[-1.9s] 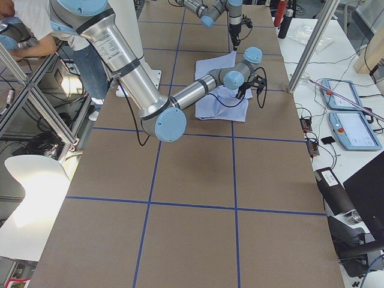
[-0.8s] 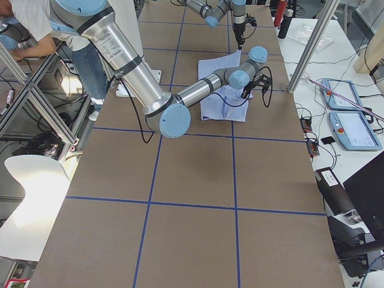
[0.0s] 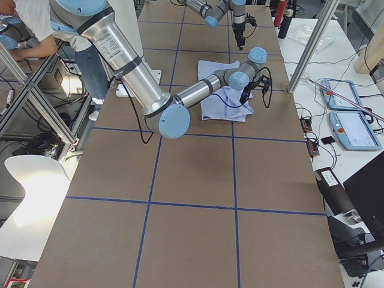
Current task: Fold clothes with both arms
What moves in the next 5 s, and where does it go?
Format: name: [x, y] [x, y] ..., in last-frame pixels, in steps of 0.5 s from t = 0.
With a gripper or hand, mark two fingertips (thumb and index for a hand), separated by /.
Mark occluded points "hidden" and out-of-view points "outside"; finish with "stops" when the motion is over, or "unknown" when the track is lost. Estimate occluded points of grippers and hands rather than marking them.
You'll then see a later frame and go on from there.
light blue shirt: [224, 91] [224, 91] [224, 91] [224, 91] [224, 91] [220, 93] [216, 95] [204, 100] [190, 106] [182, 109] [182, 109]
robot's left gripper: [239, 47]/[241, 50] [237, 43]/[242, 49] [237, 42]/[241, 48] [237, 42]/[241, 48] [237, 42]/[241, 48] [237, 42]/[241, 48] [237, 42]/[241, 47] [237, 42]/[242, 47] [237, 41]/[241, 46] [223, 47]/[226, 52] [198, 61]/[200, 66]
robot's right gripper: [248, 92]/[242, 103] [237, 94]/[232, 106] [214, 103]/[209, 114] [207, 109]/[203, 121] [205, 113]/[202, 121] [203, 114]/[203, 114] [192, 106]/[192, 106] [168, 106]/[168, 106] [146, 108]/[146, 108] [148, 100]/[146, 108] [173, 85]/[171, 100]

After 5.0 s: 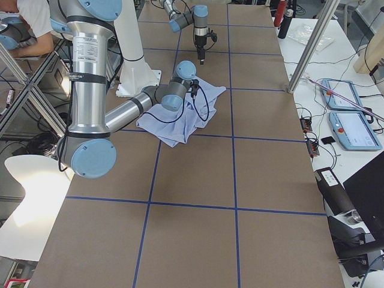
light blue shirt: [182, 109] [182, 109] [182, 109] [183, 109] [184, 108] [187, 108] [202, 101] [215, 95] [228, 89] stops
robot's left gripper: [199, 60]/[202, 65] [189, 67]/[190, 72] [188, 71]/[190, 76] [187, 73]/[188, 77] [186, 75]/[186, 76] [194, 71]/[194, 71] [221, 70]/[221, 70] [246, 68]/[246, 68] [255, 67]/[255, 67] [254, 64]/[256, 67] [242, 53]/[244, 58]
robot's right gripper: [172, 85]/[169, 101] [180, 79]/[178, 95] [181, 78]/[179, 94] [181, 79]/[179, 95] [183, 79]/[180, 95] [185, 79]/[183, 95] [188, 78]/[185, 94] [192, 77]/[189, 93] [197, 78]/[195, 94] [202, 81]/[200, 96] [200, 89]/[198, 103]

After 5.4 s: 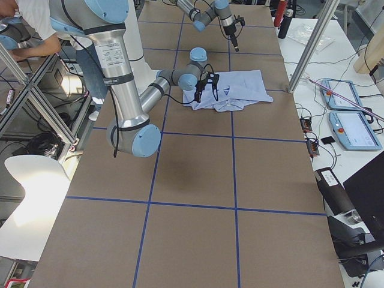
robot's right gripper: [203, 90]/[199, 102] [201, 94]/[197, 104] [201, 96]/[198, 103] [199, 99]/[197, 104] [198, 101]/[196, 103] [197, 102]/[197, 102] [196, 101]/[196, 101] [194, 97]/[194, 97] [193, 96]/[193, 96] [192, 102]/[192, 102] [191, 105]/[191, 105]

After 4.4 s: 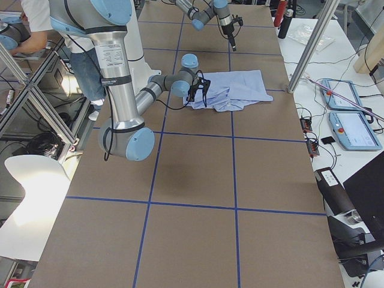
human hand on the right: [11, 51]/[7, 55] [11, 51]/[8, 55] [12, 51]/[8, 55] [12, 52]/[9, 56] [13, 54]/[9, 58] [13, 55]/[10, 59] [13, 55]/[9, 59] [13, 55]/[9, 59] [12, 55]/[8, 59] [7, 45]/[4, 48] [8, 41]/[6, 44]
robot's right gripper: [192, 101]/[192, 101] [191, 105]/[191, 105] [191, 102]/[191, 102] [203, 88]/[200, 95] [212, 74]/[209, 87] [213, 76]/[212, 87] [213, 81]/[213, 92] [215, 86]/[215, 95] [223, 94]/[223, 103] [227, 106]/[227, 115] [231, 100]/[232, 110]

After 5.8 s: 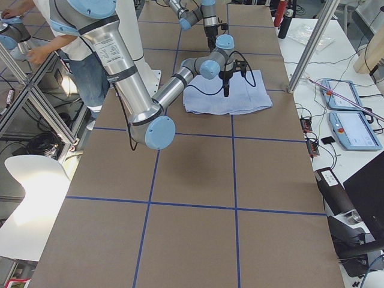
human hand on the right: [29, 53]/[29, 60] [48, 54]/[46, 59] [60, 55]/[56, 59] [59, 55]/[56, 58] [59, 54]/[55, 58] [55, 53]/[52, 58] [51, 52]/[48, 58] [46, 51]/[44, 59] [45, 51]/[45, 61] [45, 52]/[46, 64] [43, 53]/[47, 66]
robot's left gripper: [213, 55]/[217, 56] [193, 67]/[197, 68] [185, 73]/[190, 76] [183, 75]/[187, 78] [184, 76]/[187, 79] [184, 77]/[187, 79] [185, 78]/[185, 78] [188, 75]/[188, 75] stops
robot's right gripper: [225, 84]/[226, 96] [224, 81]/[224, 94] [224, 80]/[224, 93] [225, 81]/[225, 93] [226, 81]/[226, 94] [226, 82]/[226, 95] [226, 83]/[226, 96] [220, 81]/[217, 93] [207, 85]/[200, 95] [198, 91]/[189, 99] [196, 96]/[187, 104]

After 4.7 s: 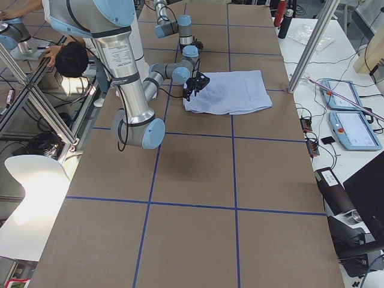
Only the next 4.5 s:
robot's right gripper: [197, 92]/[189, 101] [195, 98]/[186, 105] [191, 101]/[183, 108] [191, 102]/[182, 110] [191, 102]/[182, 109] [190, 102]/[182, 109] [189, 104]/[184, 108] [188, 105]/[185, 108] [187, 104]/[187, 104] [185, 100]/[185, 100]

